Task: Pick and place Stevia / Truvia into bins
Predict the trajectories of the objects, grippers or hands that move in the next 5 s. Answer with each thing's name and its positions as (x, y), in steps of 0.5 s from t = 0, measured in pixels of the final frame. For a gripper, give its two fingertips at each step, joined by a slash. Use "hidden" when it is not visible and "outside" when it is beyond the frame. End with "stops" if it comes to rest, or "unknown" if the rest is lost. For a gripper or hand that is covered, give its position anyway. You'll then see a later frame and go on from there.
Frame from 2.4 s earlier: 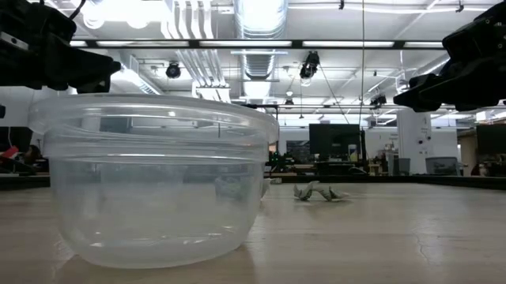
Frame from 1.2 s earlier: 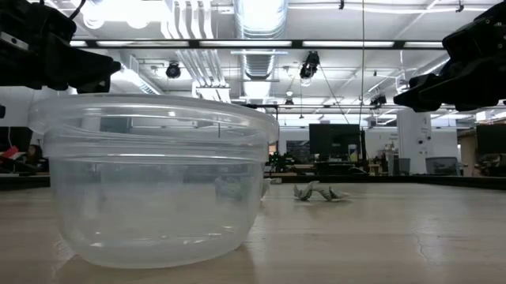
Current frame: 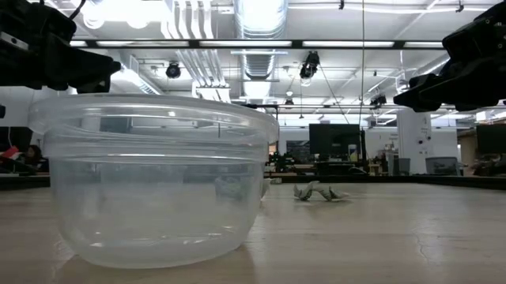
robot's right gripper: (417, 98)/(394, 102) (417, 97)/(393, 102) (417, 97)/(394, 102) (415, 92)/(392, 97) (415, 89)/(393, 99) outside outside outside (351, 11)/(338, 25) (340, 64)/(328, 76) (339, 116)/(329, 125)

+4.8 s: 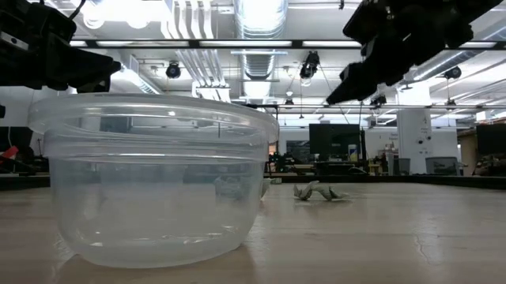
crumpled white and green sweetener packet: (311, 191) (311, 191) (311, 191) (311, 191) (311, 191) (310, 191) (309, 191) (307, 180) (305, 166) (306, 135) (308, 99)
crumpled sweetener packet with green logo: (332, 193) (332, 193) (332, 193) (332, 193) (331, 192) (330, 192) (329, 192) (324, 180) (317, 166) (320, 171) (326, 180)
robot's right gripper: (337, 94)/(326, 104) (334, 138)/(322, 145) (333, 170)/(321, 171) (332, 196)/(318, 196) (331, 200)/(318, 198) (326, 200)/(324, 200) (325, 202)/(325, 202) (318, 183)/(318, 183) (311, 169)/(311, 169) (322, 142)/(322, 142) (308, 100)/(308, 100)

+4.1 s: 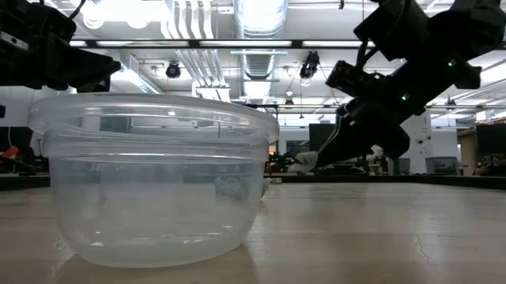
crumpled white and green sweetener packet: (304, 163) (306, 128) (308, 92) (303, 61) (271, 50) (238, 40) (220, 32) (221, 28) (205, 107) (184, 206) (180, 226)
crumpled sweetener packet with green logo: (315, 163) (321, 173) (327, 182) (331, 189) stops
robot's right gripper: (311, 164)/(311, 164) (322, 136)/(322, 136) (307, 92)/(306, 92) (301, 57)/(300, 57) (278, 48)/(277, 49) (224, 47)/(224, 48) (206, 31)/(206, 32) (211, 30)/(210, 31) (213, 29)/(209, 32) (219, 23)/(203, 36) (241, 75)/(224, 83)

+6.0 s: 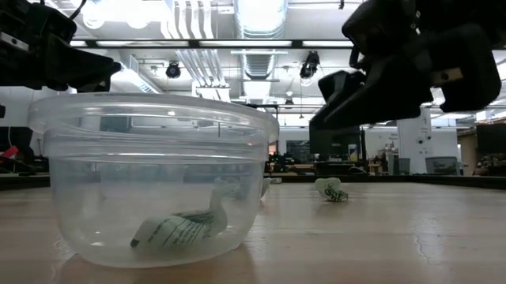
crumpled sweetener packet with green logo: (331, 189) (331, 189) (331, 189) (331, 189) (331, 189) (331, 189) (325, 186) (319, 183) (306, 170) (303, 97) (284, 53)
robot's right gripper: (322, 131)/(311, 131) (331, 151)/(323, 149) (331, 156)/(323, 154) (338, 167)/(326, 164) (340, 170)/(328, 166) (337, 182)/(326, 178) (331, 204)/(321, 197) (325, 200)/(324, 200) (306, 180)/(306, 180) (300, 92)/(300, 92) (288, 46)/(288, 46)

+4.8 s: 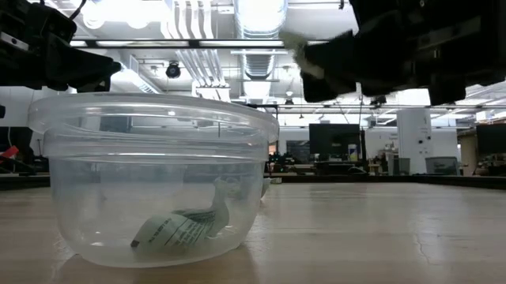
crumpled sweetener packet with green logo: (301, 54) (258, 52) (208, 73) (206, 83) (206, 125) (205, 176) (204, 217) stops
robot's right gripper: (300, 60)/(300, 60) (257, 52)/(257, 52) (215, 94)/(215, 94) (215, 107)/(210, 109) (221, 105)/(204, 111) (222, 81)/(202, 91) (205, 68)/(192, 80) (233, 97)/(235, 100) (282, 125)/(284, 129) (288, 103)/(282, 109) (277, 117)/(272, 118)

